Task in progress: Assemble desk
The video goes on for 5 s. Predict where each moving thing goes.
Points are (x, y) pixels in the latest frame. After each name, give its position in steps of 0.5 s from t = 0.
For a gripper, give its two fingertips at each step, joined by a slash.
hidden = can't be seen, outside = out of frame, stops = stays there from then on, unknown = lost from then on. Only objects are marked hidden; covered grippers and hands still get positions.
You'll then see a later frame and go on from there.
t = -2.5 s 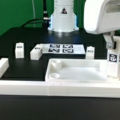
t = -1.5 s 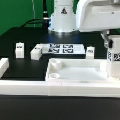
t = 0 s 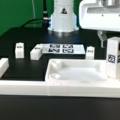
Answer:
gripper: (109, 48)/(119, 50) (105, 47)/outside (105, 48)/outside (108, 49)/outside (112, 49)/outside (114, 48)/outside (112, 48)/outside (111, 48)/outside (111, 48)/outside (112, 47)/outside (106, 47)/outside

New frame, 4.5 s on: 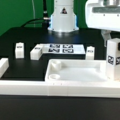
gripper: (112, 47)/outside (106, 47)/outside (106, 47)/outside (107, 48)/outside (111, 48)/outside (114, 48)/outside (112, 47)/outside (110, 47)/outside (110, 47)/outside (106, 46)/outside (105, 47)/outside

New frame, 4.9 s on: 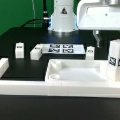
gripper: (105, 47)/outside (105, 48)/outside (108, 49)/outside (114, 48)/outside (114, 48)/outside (112, 48)/outside (112, 47)/outside (110, 47)/outside (107, 47)/outside (107, 50)/outside (108, 51)/outside

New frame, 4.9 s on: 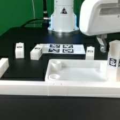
gripper: (108, 51)/outside (111, 51)/outside (114, 50)/outside (112, 50)/outside (111, 49)/outside (112, 49)/outside (106, 49)/outside (107, 50)/outside (110, 51)/outside (113, 51)/outside (115, 51)/outside

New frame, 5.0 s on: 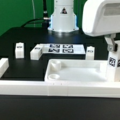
white desk leg with tags: (115, 62) (115, 62) (113, 61) (110, 61) stops
white desk top: (82, 73) (82, 73) (81, 72) (79, 71) stops
gripper: (115, 51)/outside (112, 50)/outside (109, 50)/outside (103, 49)/(116, 50) (99, 38)/outside (94, 32)/(119, 33) (96, 33)/outside (91, 39)/(113, 41) (85, 43)/(106, 44) (79, 46)/(99, 47) (76, 47)/(96, 49)

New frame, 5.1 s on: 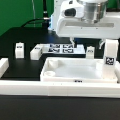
gripper: (77, 47)/(96, 48) (77, 48)/(97, 48) (81, 48)/(101, 48) (81, 48)/(100, 48) (80, 48)/(99, 49) (81, 50)/(100, 51) (79, 49)/(98, 50) (77, 51)/(95, 52) (79, 54)/(97, 55) (82, 55)/(93, 56) (86, 56)/(87, 56)

